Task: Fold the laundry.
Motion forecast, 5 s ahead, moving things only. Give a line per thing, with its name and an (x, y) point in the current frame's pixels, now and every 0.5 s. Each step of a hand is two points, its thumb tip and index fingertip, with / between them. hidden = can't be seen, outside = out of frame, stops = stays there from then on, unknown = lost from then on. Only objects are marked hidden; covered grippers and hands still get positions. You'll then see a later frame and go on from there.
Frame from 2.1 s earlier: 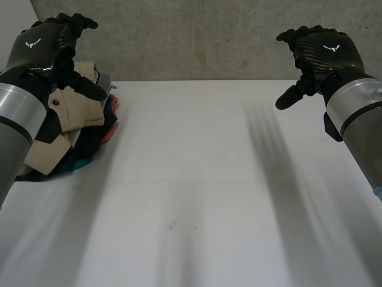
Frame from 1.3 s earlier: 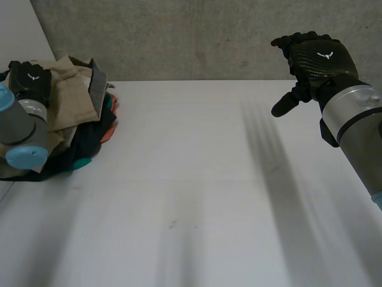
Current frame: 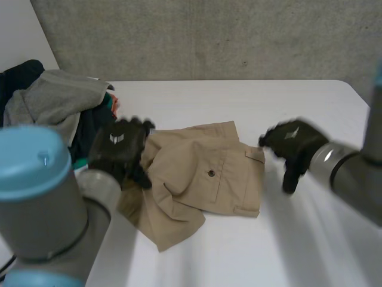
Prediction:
khaki shorts: (182, 177) (178, 176) (164, 129) (176, 135) (191, 176) (191, 176) (187, 172) (185, 154) (194, 111) (218, 51) (206, 62)
left robot hand: (148, 186)/(153, 126) (166, 212)/(168, 179) (152, 85)/(152, 51) outside (144, 84)/(143, 27) (154, 220)/(169, 172) (156, 266)/(173, 227) (147, 198)/(155, 173) (133, 142)/(141, 117) outside (136, 65)/(144, 41)
right robot hand: (288, 191)/(260, 142) (239, 221)/(218, 178) (264, 103)/(246, 67) outside (248, 88)/(247, 30) (294, 188)/(275, 157) (277, 197)/(253, 163) (270, 164)/(251, 137) (277, 133)/(263, 114) outside (278, 72)/(269, 48)

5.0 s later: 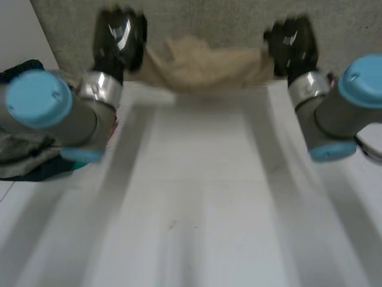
khaki shorts: (203, 67) (211, 144) (212, 185) (209, 185) (208, 183) (206, 180) (206, 178) (216, 187) (228, 196) (230, 185) (230, 171)
left robot hand: (136, 65)/(144, 41) (132, 176)/(145, 152) (147, 192)/(166, 165) (169, 147)/(185, 122) (161, 142)/(170, 126) (144, 150)/(153, 128) (136, 185)/(149, 145) (142, 195)/(158, 158) (148, 201)/(168, 172) (159, 178)/(180, 141) (171, 152)/(192, 103)
right robot hand: (278, 72)/(269, 48) (293, 173)/(274, 151) (298, 220)/(274, 197) (295, 216)/(272, 190) (294, 217)/(271, 191) (292, 211)/(270, 185) (290, 200)/(272, 175) (300, 204)/(279, 177) (310, 210)/(287, 182) (310, 213)/(288, 175) (309, 216)/(288, 166)

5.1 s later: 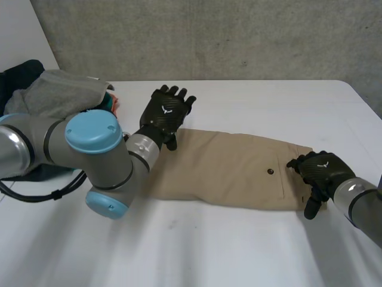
khaki shorts: (230, 169) (230, 175) (231, 181) (231, 185) (229, 184) (227, 183) (266, 160) (348, 116) (352, 121) stops
grey towel: (48, 118) (48, 118) (48, 118) (48, 118) (48, 118) (48, 118) (48, 118) (48, 118) (48, 118) (48, 118) (83, 130)
left robot hand: (173, 148)/(194, 99) (186, 153)/(207, 100) (200, 158)/(220, 102) (213, 163)/(234, 104) (221, 168)/(254, 109) (229, 173)/(273, 114) (236, 171)/(288, 107) (240, 159)/(297, 88) (209, 132)/(250, 61) (121, 101)/(131, 49) (92, 125)/(99, 94)
right robot hand: (309, 216)/(288, 165) (295, 200)/(277, 146) (281, 183)/(266, 127) (270, 171)/(256, 116) (266, 179)/(256, 134) (263, 187)/(255, 153) (298, 166)/(293, 143) (372, 115)/(371, 102) outside (299, 157)/(267, 109) (302, 188)/(268, 140)

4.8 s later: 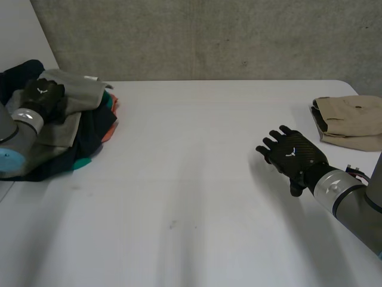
grey towel: (49, 118) (135, 148) (221, 178) (219, 178) (217, 176) (219, 165) (224, 132) (220, 96) (212, 121) (219, 168) (220, 158)
left robot hand: (61, 120)/(63, 94) (139, 132)/(152, 94) (216, 145)/(241, 94) (159, 165)/(182, 126) (139, 165)/(157, 138) (128, 127)/(135, 114) (89, 89)/(96, 74) (99, 57)/(103, 41) (116, 137)/(122, 121) (103, 180)/(116, 160) (122, 134)/(133, 112)
right robot hand: (295, 194)/(258, 148) (311, 178)/(284, 127) (327, 163)/(310, 106) (288, 203)/(276, 153) (275, 198)/(265, 171) (305, 156)/(294, 139) (362, 93)/(347, 74) (327, 62)/(318, 39) (305, 134)/(294, 114) (336, 176)/(319, 159) (314, 139)/(303, 119)

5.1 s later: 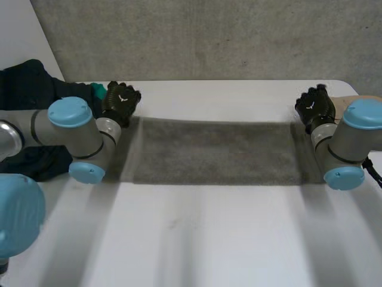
grey towel: (220, 152) (220, 157) (221, 158) (224, 157) (231, 159) (243, 166) (201, 169) (213, 174) (208, 177) (203, 181) (199, 180)
left robot hand: (128, 121)/(138, 99) (127, 137)/(137, 91) (129, 143)/(140, 90) (132, 145)/(144, 91) (133, 146)/(146, 90) (128, 140)/(141, 80) (131, 143)/(144, 83) (144, 148)/(158, 89) (175, 161)/(188, 104) (206, 173)/(218, 120) (183, 199)/(181, 149)
right robot hand: (307, 129)/(297, 108) (326, 176)/(310, 142) (334, 182)/(320, 152) (340, 178)/(330, 156) (344, 164)/(335, 147) (303, 133)/(291, 112) (185, 182)/(174, 157) (279, 180)/(266, 156) (263, 173)/(251, 135) (247, 167)/(236, 114) (230, 191)/(216, 145)

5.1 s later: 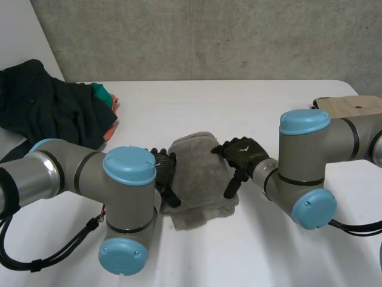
grey towel: (198, 179) (196, 179) (226, 136) (256, 92) (319, 57) (339, 81) (360, 105) (364, 110) stops
dark navy garment: (51, 121) (51, 121) (51, 121) (51, 121) (51, 121) (51, 121) (51, 121) (51, 121) (91, 109) (161, 109) (192, 150)
left robot hand: (178, 204)/(174, 155) (181, 134)/(206, 72) (190, 130)/(223, 66) (200, 126)/(239, 60) (205, 116)/(243, 46) (207, 100)/(234, 25) (209, 84)/(226, 4) (76, 80)/(69, 41) (101, 97)/(109, 77) (172, 90)/(187, 59) (166, 160)/(187, 111)
right robot hand: (227, 196)/(213, 151) (222, 218)/(194, 165) (246, 164)/(226, 122) (271, 110)/(258, 78) (325, 65)/(319, 37) outside outside (295, 125)/(272, 72) (290, 167)/(264, 118) (299, 167)/(277, 115) (290, 186)/(271, 133)

